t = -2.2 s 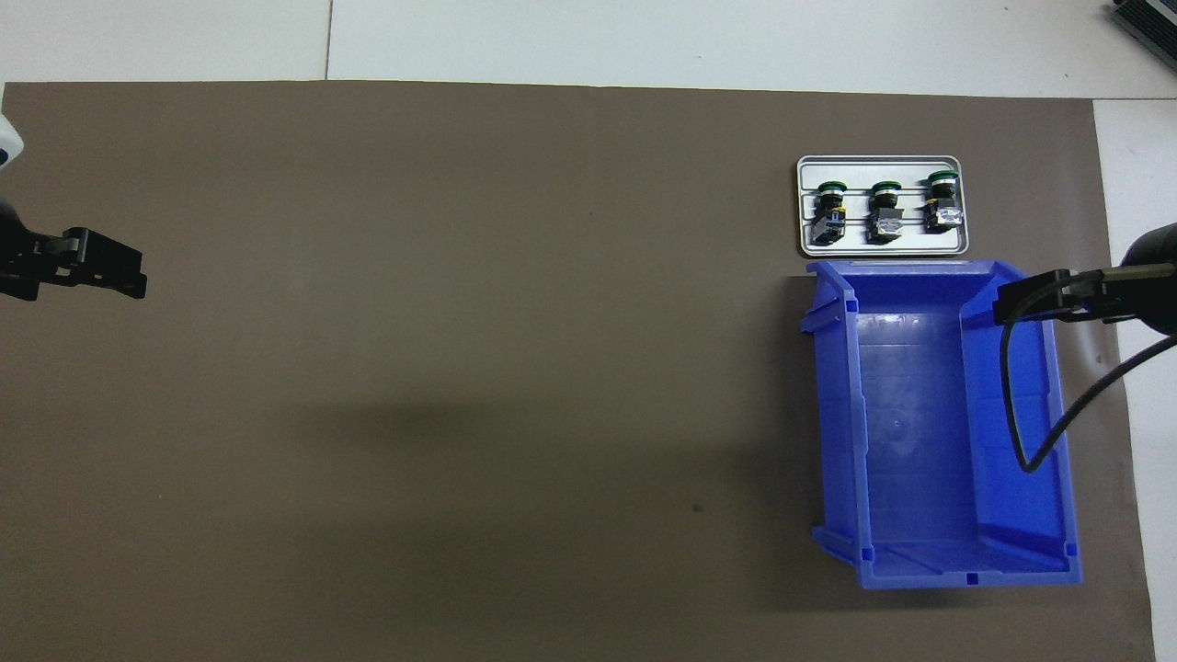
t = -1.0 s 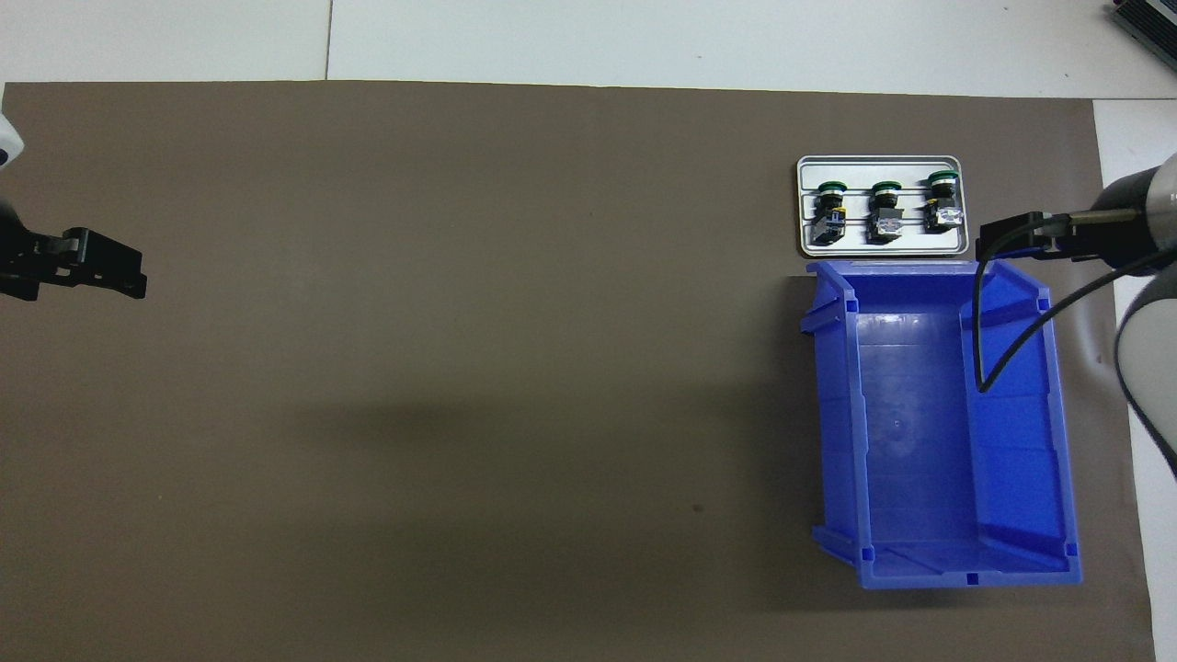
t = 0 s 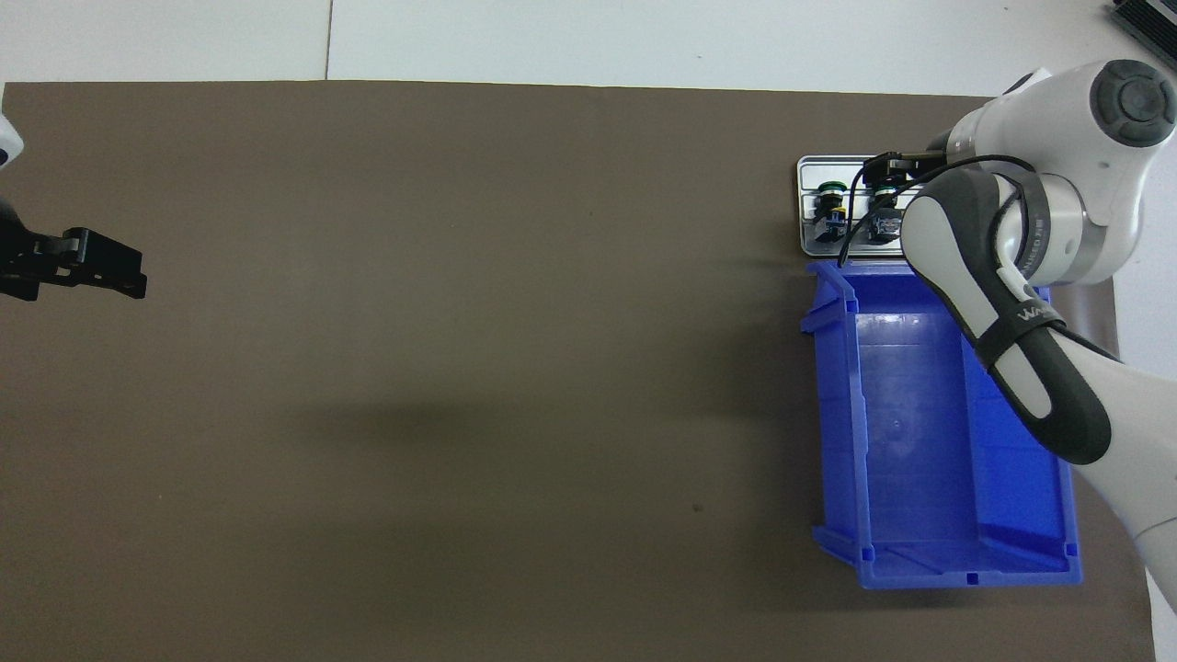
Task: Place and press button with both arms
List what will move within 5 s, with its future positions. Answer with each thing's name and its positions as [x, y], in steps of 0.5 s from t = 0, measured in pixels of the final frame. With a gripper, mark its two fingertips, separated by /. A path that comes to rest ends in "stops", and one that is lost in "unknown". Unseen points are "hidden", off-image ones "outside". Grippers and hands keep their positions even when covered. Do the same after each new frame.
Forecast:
robot's left gripper: [132, 285]/[29, 288] [132, 285]/[29, 288] [132, 285]/[29, 288] [132, 285]/[29, 288] [132, 285]/[29, 288] [132, 285]/[29, 288] [132, 285]/[29, 288] [132, 285]/[29, 288] [132, 285]/[29, 288] [159, 272]/[56, 271] [208, 273]/[118, 250]
robot's right gripper: [934, 180]/[872, 178] [928, 196]/[870, 193] [917, 218]/[861, 215] [904, 210]/[877, 209] [924, 193]/[895, 183] [808, 226]/[785, 203] [667, 281]/[656, 250] [574, 333]/[572, 301] [541, 355]/[542, 324] [528, 366]/[528, 337] [528, 381]/[528, 330]

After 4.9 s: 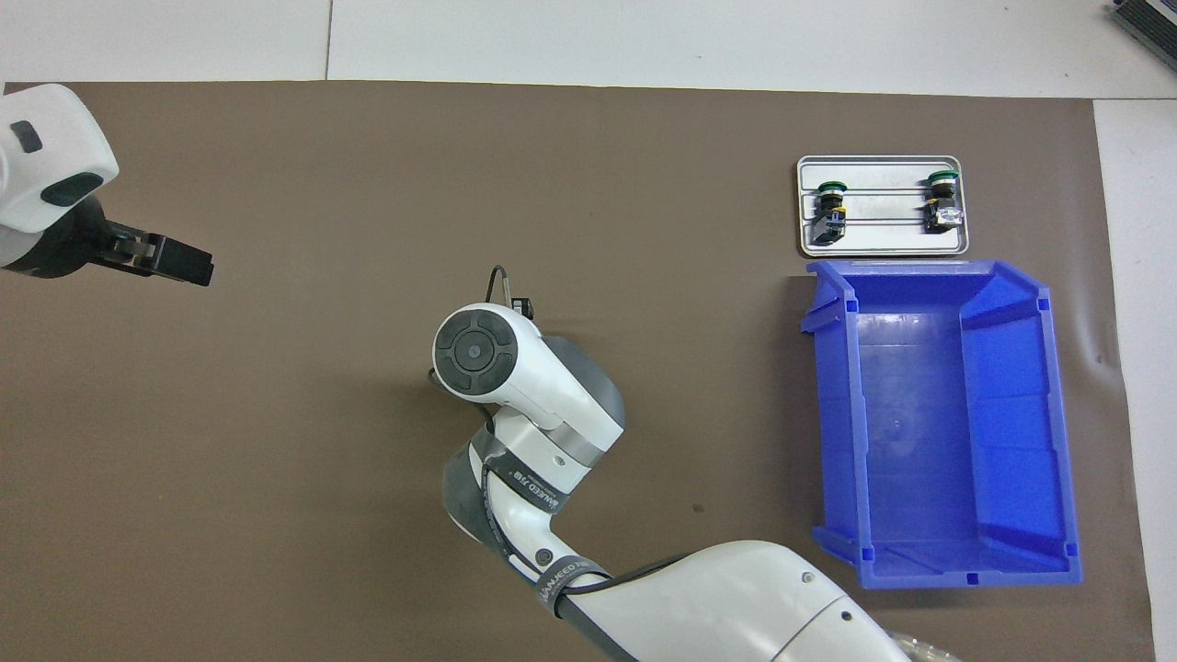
robot's left gripper: [201, 271]/[108, 251] [311, 268]/[240, 225] [485, 305]/[436, 248] [547, 350]/[513, 289] [551, 370]/[529, 309] [547, 376]/[530, 315] [548, 388]/[536, 328] [547, 395]/[537, 338] [555, 393]/[547, 345] [553, 387]/[545, 345] [548, 374]/[542, 348]
robot's right gripper: [528, 377]/[529, 334] [540, 363]/[533, 296] [668, 353]/[634, 288] [826, 354]/[759, 309] [999, 303]/[910, 295] [1086, 260]/[983, 259] [1080, 276]/[979, 280] [1080, 299]/[979, 305] stops

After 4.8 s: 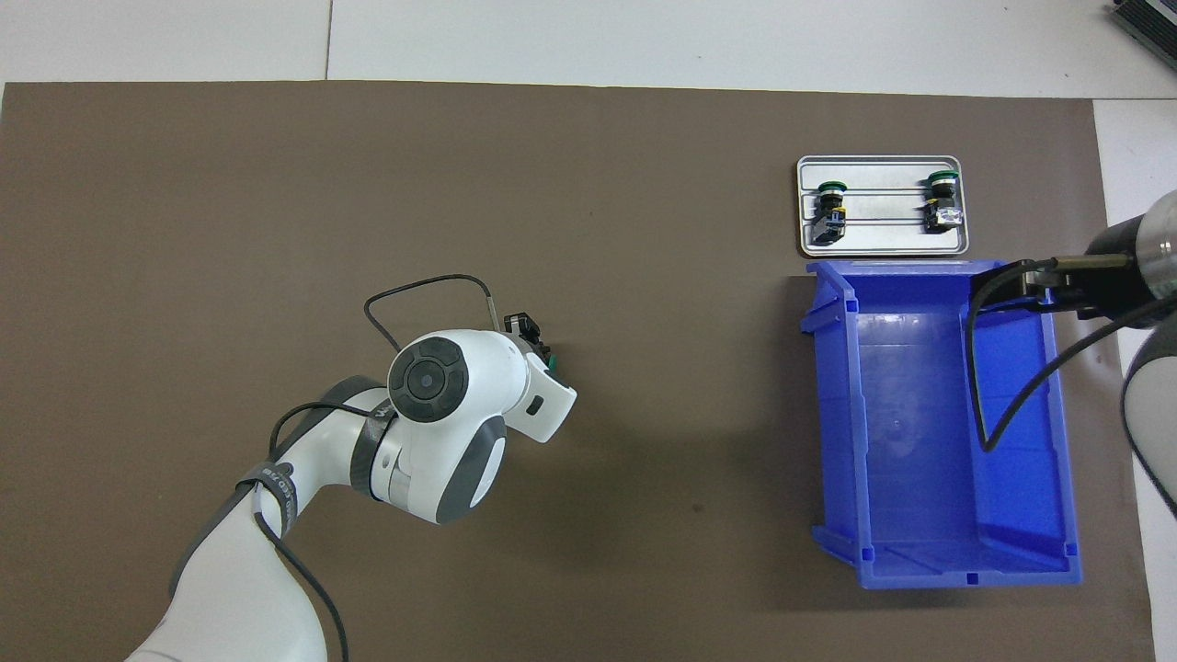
green push button: [533, 364] [535, 335] [536, 305] [536, 285] [533, 291] [532, 308] [530, 336] [506, 363] [493, 379] [490, 392] [488, 400]
robot's left gripper: [551, 379]/[545, 348] [545, 367]/[539, 341] [560, 317]/[547, 293] [554, 284]/[539, 262] [550, 287]/[536, 263] [549, 315]/[537, 291] [547, 344]/[536, 318] [521, 374]/[513, 346] [506, 389]/[499, 361] [507, 404]/[499, 377] [499, 405]/[492, 377]

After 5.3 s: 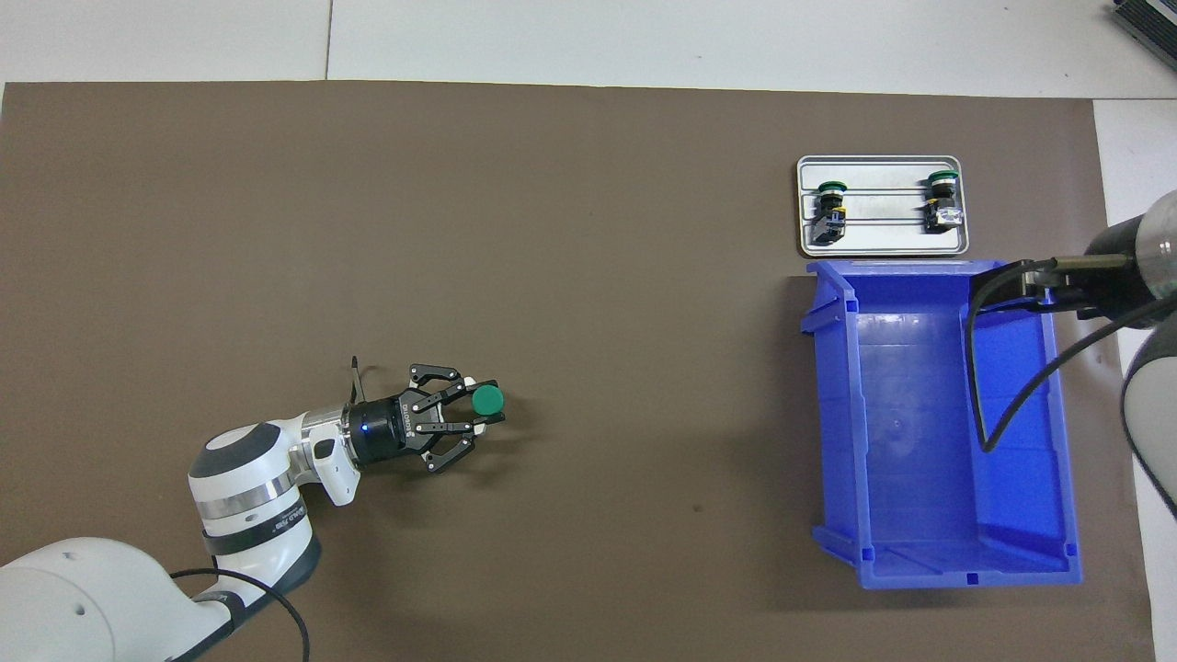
robot's left gripper: [501, 410]/[495, 382] [504, 418]/[498, 389] [500, 427]/[490, 379] [486, 428]/[470, 364] [461, 369]/[446, 306] [427, 283]/[426, 227] [388, 236]/[389, 194] [391, 276]/[365, 257] [477, 336]/[464, 334] [468, 386]/[467, 386] [473, 377]/[473, 377]

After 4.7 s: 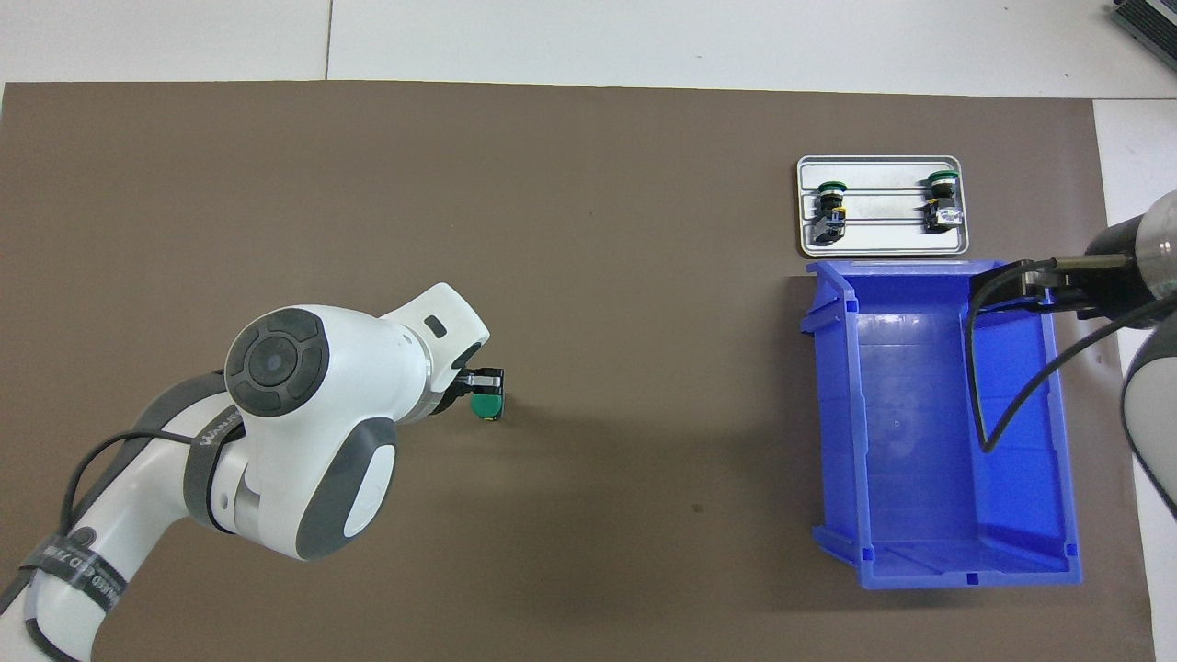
robot's left gripper: [474, 378]/[474, 378] [474, 375]/[473, 375] [484, 387]/[484, 387] [486, 380]/[485, 380] [433, 337]/[432, 337] [270, 293]/[248, 292] [193, 278]/[134, 274] [175, 276]/[99, 273] [193, 283]/[92, 280] [208, 288]/[110, 285] [218, 292]/[123, 290]
robot's right gripper: [1079, 307]/[977, 305] [1091, 307]/[989, 303] [1091, 307]/[989, 303] [1090, 308]/[988, 304] [1084, 307]/[983, 304] [1039, 305]/[941, 304] [877, 323]/[786, 319] [705, 355]/[624, 342] [598, 366]/[526, 354] [523, 399]/[458, 391] [512, 394]/[455, 387]

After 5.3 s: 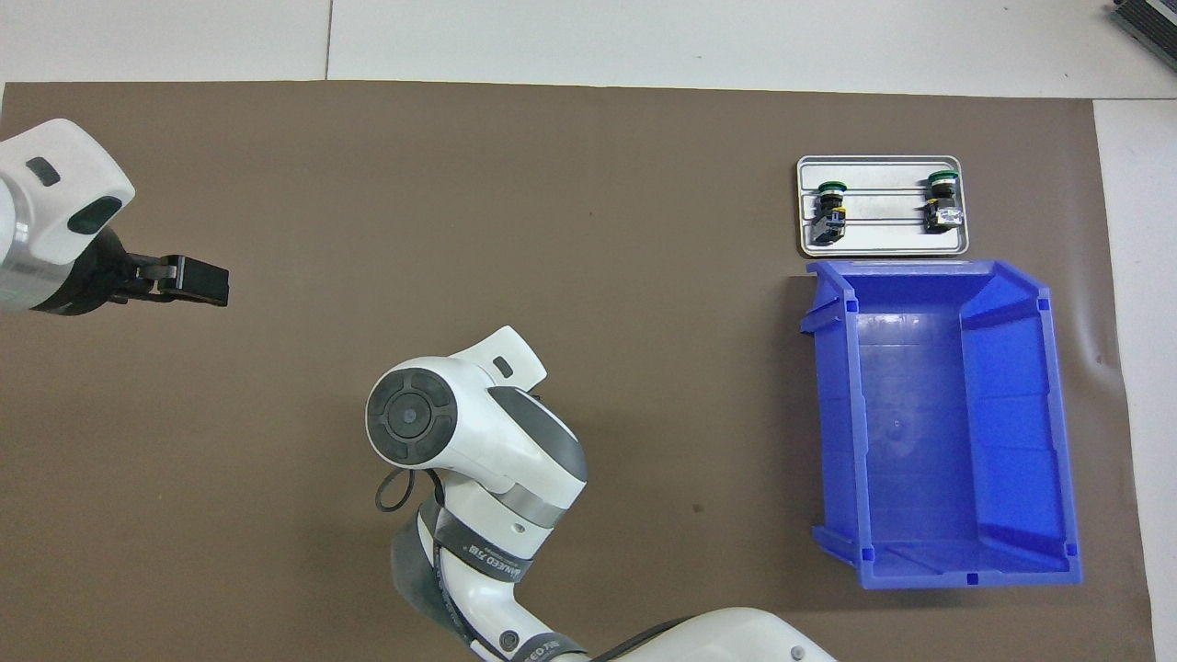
green push button: hidden hidden hidden hidden [844, 320] [872, 319] [901, 317] stops
robot's right gripper: [516, 398]/[468, 393] [505, 400]/[476, 397] [566, 355]/[534, 348] [713, 340]/[680, 329] [866, 317]/[830, 306] [969, 316]/[933, 308] [956, 318]/[924, 310] [924, 318]/[895, 311] [946, 317]/[884, 304] [1007, 312]/[931, 299] [1110, 295]/[1015, 281]

